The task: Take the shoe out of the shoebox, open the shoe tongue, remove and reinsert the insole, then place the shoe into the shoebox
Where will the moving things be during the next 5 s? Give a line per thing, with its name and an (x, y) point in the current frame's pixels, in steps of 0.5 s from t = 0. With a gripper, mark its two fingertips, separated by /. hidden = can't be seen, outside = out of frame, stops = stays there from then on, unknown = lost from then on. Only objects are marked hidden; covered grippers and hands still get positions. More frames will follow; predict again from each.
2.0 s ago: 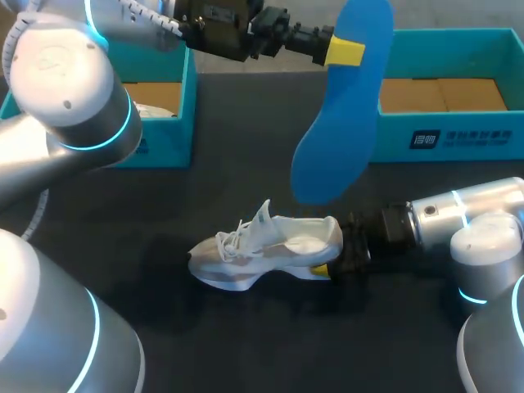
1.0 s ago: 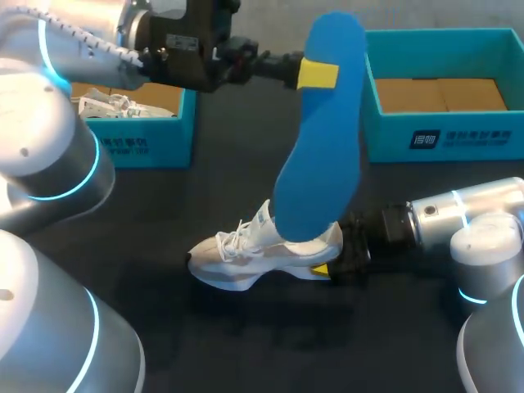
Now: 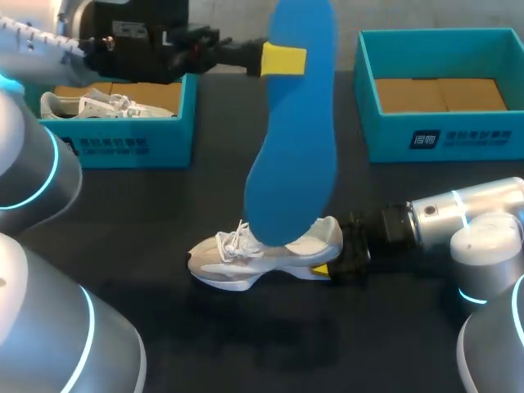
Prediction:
blue and black insole: (293, 123) (275, 120) (264, 120) (246, 121) (241, 121) stops
robot's left gripper: (305, 59)/(304, 60) (281, 56)/(280, 57) (279, 57)/(278, 58) (251, 51)/(251, 51) (248, 54)/(247, 54) stops
robot's right gripper: (310, 269)/(306, 237) (310, 269)/(306, 237) (310, 269)/(306, 237) (310, 269)/(306, 237) (310, 269)/(306, 237) (310, 269)/(307, 237) (319, 275)/(315, 239) (339, 266)/(334, 231) (346, 253)/(345, 219) (340, 248)/(342, 214) (335, 241)/(338, 207)

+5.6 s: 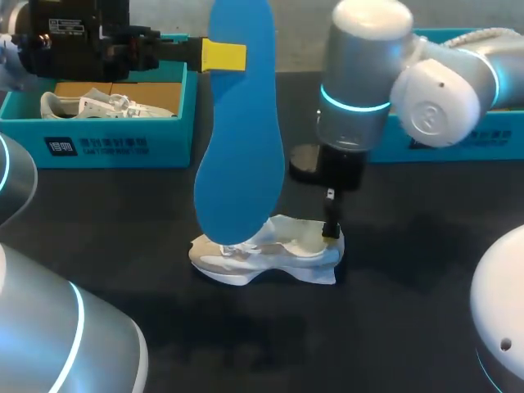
white and beige sneaker: (268, 250) (268, 250) (268, 250) (268, 250) (268, 250) (268, 250) (268, 250) (268, 250) (267, 241) (269, 232) (278, 223)
robot's right gripper: (329, 241)/(334, 208) (326, 247)/(331, 213) (320, 238)/(325, 204) (310, 233)/(314, 201) (300, 238)/(305, 206) (292, 244)/(296, 213) (291, 250)/(295, 220) (298, 238)/(299, 232) (301, 235)/(301, 234) (302, 226)/(303, 224) (307, 226)/(309, 225)

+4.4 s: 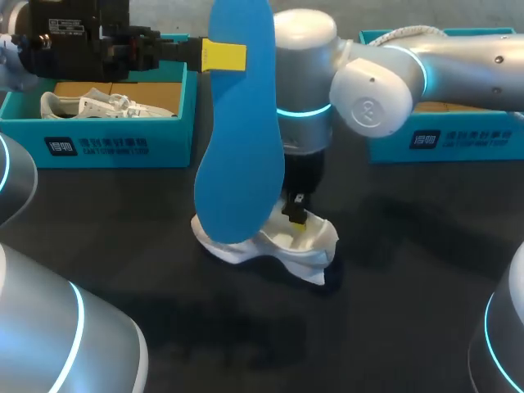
white and beige sneaker: (267, 234) (278, 223) (281, 224) (286, 217) stops
robot's right gripper: (301, 228)/(301, 227) (307, 225)/(308, 224) (309, 228)/(310, 226) (311, 218)/(313, 218) (310, 228)/(312, 228) (306, 227)/(307, 227) (306, 229)/(308, 229) (306, 234)/(308, 234) (290, 227)/(319, 230) (288, 205)/(330, 211) (306, 182)/(344, 191)

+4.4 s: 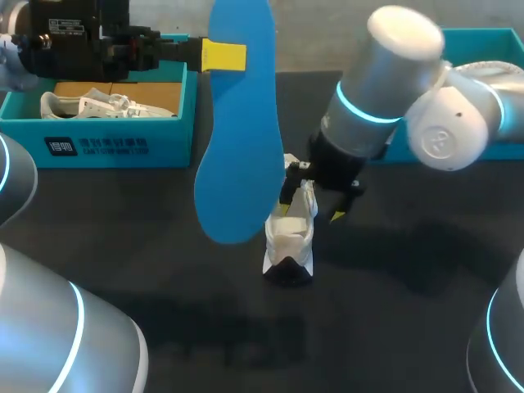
blue and black insole: (241, 120) (241, 120) (241, 120) (241, 120) (241, 120) (241, 120) (241, 120) (241, 120) (241, 120) (242, 71) (242, 31)
robot's left gripper: (246, 56)/(246, 56) (246, 56)/(246, 56) (246, 56)/(246, 56) (246, 56)/(246, 56) (246, 56)/(246, 56) (246, 56)/(246, 56) (246, 56)/(246, 56) (246, 56)/(246, 56) (246, 56)/(246, 56) (227, 9)/(226, 11) outside
robot's right gripper: (286, 210)/(328, 216) (302, 186)/(342, 195) (314, 173)/(347, 187) (312, 166)/(338, 182) (320, 164)/(340, 183) (325, 151)/(342, 172) (329, 144)/(344, 167) (338, 141)/(345, 169) stops

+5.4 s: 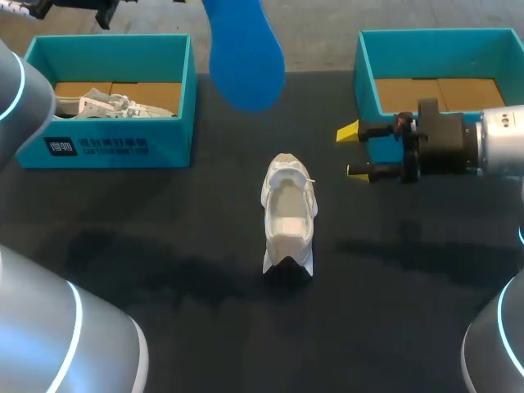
blue and black insole: (240, 31) (231, 41) (239, 66) (241, 75) (241, 94) (243, 111) (248, 120) (249, 131) (247, 143) (254, 148) (258, 145)
robot's left gripper: outside (218, 25)/(217, 30) (227, 56)/(226, 60) (226, 64)/(226, 68) (226, 97)/(226, 101) (237, 124)/(236, 126) (237, 128)/(237, 130) (233, 164)/(233, 165) (238, 177)/(238, 177) (247, 174)/(247, 175) (248, 172)/(249, 173)

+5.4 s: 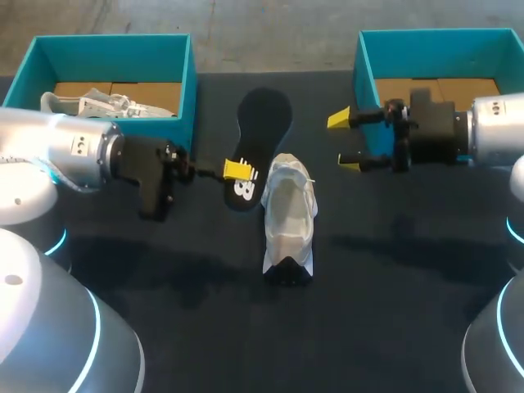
blue and black insole: (260, 147) (269, 152) (275, 160) (276, 161) (276, 158) (276, 155) (275, 153) (276, 155) (279, 161) (284, 169) (284, 174)
robot's left gripper: (250, 174)/(250, 174) (260, 179)/(260, 179) (268, 189)/(268, 190) (268, 189)/(268, 190) (268, 189)/(268, 189) (268, 189)/(268, 189) (268, 189)/(268, 189) (267, 188)/(269, 191) (256, 179)/(260, 189) (226, 159)/(226, 176) (207, 116)/(198, 141)
robot's right gripper: (328, 125)/(338, 157) (313, 119)/(322, 152) (301, 115)/(310, 148) (292, 119)/(298, 141) (286, 120)/(290, 136) (287, 122)/(290, 131) (288, 126)/(289, 128) (288, 127)/(289, 129) (291, 132)/(292, 134) (297, 144)/(297, 145) (296, 149)/(296, 151)

